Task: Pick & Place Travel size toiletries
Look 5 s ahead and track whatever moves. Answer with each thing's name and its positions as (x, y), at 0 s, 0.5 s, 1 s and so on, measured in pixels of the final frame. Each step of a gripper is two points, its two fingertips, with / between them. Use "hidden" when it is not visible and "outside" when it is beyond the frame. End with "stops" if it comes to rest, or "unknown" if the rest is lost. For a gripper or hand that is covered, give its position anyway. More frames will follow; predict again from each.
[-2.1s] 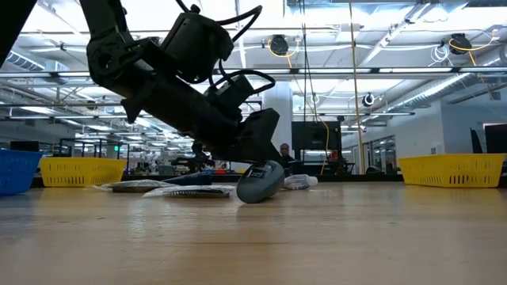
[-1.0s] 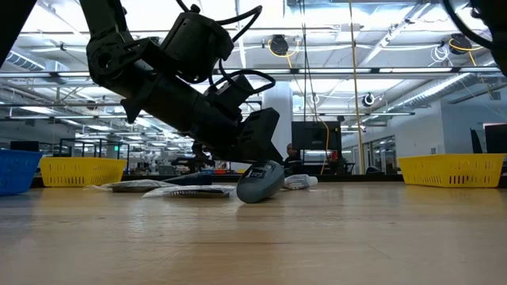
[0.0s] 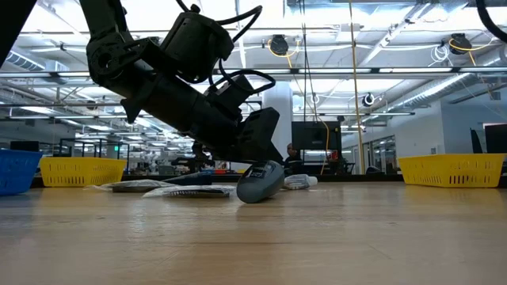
gray bottle: (261, 181) (261, 181) (261, 181) (261, 181) (259, 181) (249, 181) (241, 166) (216, 161) (200, 176) (200, 176) (199, 171)
robot's left gripper: (263, 159)/(282, 158) (263, 159)/(282, 158) (256, 96)/(275, 94) (253, 80)/(262, 75) (254, 153)/(281, 144) (249, 197)/(282, 190) (265, 168)/(286, 167) (191, 102)/(203, 107) (194, 153)/(204, 158) (186, 173)/(196, 181) (194, 180)/(200, 184)
robot's right gripper: outside outside (380, 49)/(380, 50) (348, 130)/(350, 133) (344, 159)/(349, 158) (347, 165)/(350, 163) (346, 162)/(351, 165) (347, 164)/(351, 164) (349, 168)/(353, 168) stops

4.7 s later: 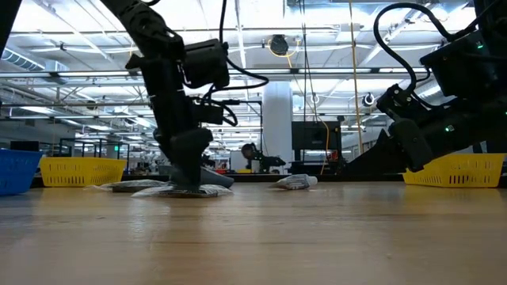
gray bottle: (200, 176) (197, 168) (100, 120) hidden hidden hidden hidden hidden hidden hidden hidden
dark blue tube: (187, 180) (187, 180) (187, 180) (187, 180) (187, 180) (187, 180) (203, 164) (223, 143) (235, 125) (245, 106) (250, 94)
robot's left gripper: (190, 178)/(199, 185) (189, 170)/(195, 174) (89, 121)/(103, 128) (57, 143)/(77, 153) (99, 147)/(117, 153) (185, 154)/(187, 156) (193, 183)/(198, 186) (235, 158)/(236, 155) (270, 92)/(268, 83) (276, 84)/(274, 75) (276, 86)/(275, 77)
robot's right gripper: (349, 168)/(353, 169) (349, 168)/(353, 169) (350, 170)/(354, 170) (350, 170)/(354, 170) (350, 169)/(354, 169) (349, 169)/(354, 170) (341, 121)/(335, 132) (335, 108)/(327, 109) (301, 91)/(290, 71) (286, 76)/(277, 63) (284, 93)/(276, 80)

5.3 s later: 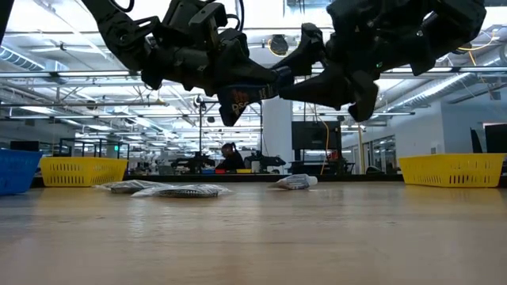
dark blue tube: (251, 94) (250, 94) (323, 124) (423, 116) hidden hidden hidden hidden hidden hidden hidden
robot's left gripper: (276, 87)/(274, 78) (276, 87)/(274, 77) (281, 92)/(277, 64) (264, 127)/(275, 116) (267, 116)/(277, 107) (267, 116)/(277, 107) (267, 116)/(277, 106) (268, 116)/(278, 105) (274, 107)/(283, 93) (282, 130)/(294, 117) (294, 180)/(313, 177)
robot's right gripper: (285, 93)/(275, 75) (283, 86)/(277, 77) (325, 120)/(317, 114) (441, 89)/(439, 86) (452, 113)/(450, 105) (452, 129)/(449, 121) (458, 139)/(454, 129) (463, 142)/(458, 128) (427, 127)/(433, 115) (347, 90)/(344, 98) (368, 107)/(368, 114)

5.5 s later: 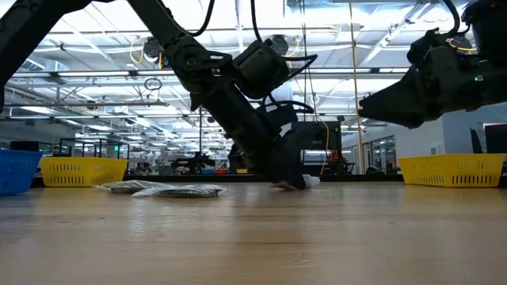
small white tube: (296, 182) (218, 138) (140, 93) hidden hidden hidden hidden hidden hidden hidden hidden
plastic-wrapped black brush: (184, 191) (184, 191) (184, 191) (184, 191) (184, 191) (184, 191) (184, 191) (222, 191) (250, 189) (250, 187) (247, 193)
robot's left gripper: (291, 186)/(304, 186) (288, 167)/(288, 167) (143, 103)/(143, 102) outside outside (77, 129)/(87, 122) (170, 171)/(174, 171) (222, 190)/(224, 189) (238, 184)/(241, 182) (242, 199)/(246, 197) (263, 175)/(267, 171)
robot's right gripper: (370, 112)/(369, 118) (377, 123)/(376, 132) (373, 119)/(372, 126) (372, 117)/(371, 124) (372, 116)/(371, 124) (371, 114)/(370, 126) (322, 120)/(320, 128) (309, 186)/(291, 166) (311, 190)/(293, 167) (304, 183)/(286, 158) (310, 183)/(291, 158)

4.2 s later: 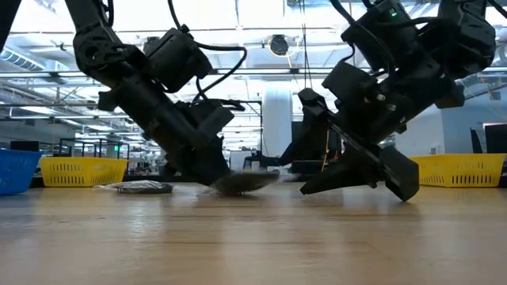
plastic-wrapped black brush: (245, 183) (253, 190) (240, 194) (251, 193) (313, 181) (319, 161) hidden hidden hidden hidden hidden
robot's left gripper: (227, 195)/(231, 194) (253, 207)/(258, 204) (224, 161)/(226, 158) (211, 197)/(212, 195) (277, 196)/(280, 192) (264, 158)/(267, 155) (269, 154)/(274, 153) (278, 165)/(283, 164) (288, 161)/(293, 159) stops
robot's right gripper: (312, 190)/(292, 166) (310, 188)/(288, 162) (315, 182)/(295, 157) (318, 189)/(296, 166) (321, 190)/(299, 168) (346, 173)/(343, 171) outside outside stops

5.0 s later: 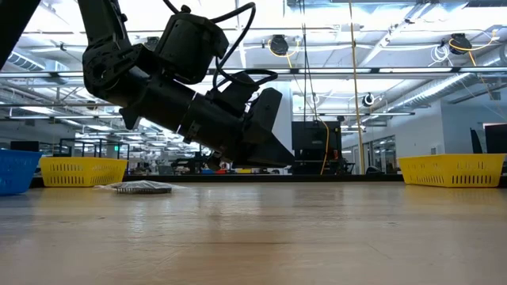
plastic-wrapped black brush: (143, 187) (143, 187) (143, 187) (143, 187) (143, 187) (143, 187) (144, 187) (146, 187) (166, 188) (211, 190) (257, 192)
robot's left gripper: (289, 161)/(294, 158) (289, 161)/(294, 158) (289, 161)/(294, 158) (289, 160)/(294, 158) (290, 159)/(295, 158) (226, 118)/(225, 120) (170, 162)/(159, 174) (139, 188)/(122, 199) (169, 170)/(169, 170) (145, 166)/(144, 171) (219, 157)/(219, 151)
robot's right gripper: outside outside outside outside outside (431, 104)/(429, 106) (367, 86)/(367, 86) (365, 103)/(365, 103) (367, 101)/(367, 101) (368, 100)/(368, 100) (378, 112)/(378, 112)

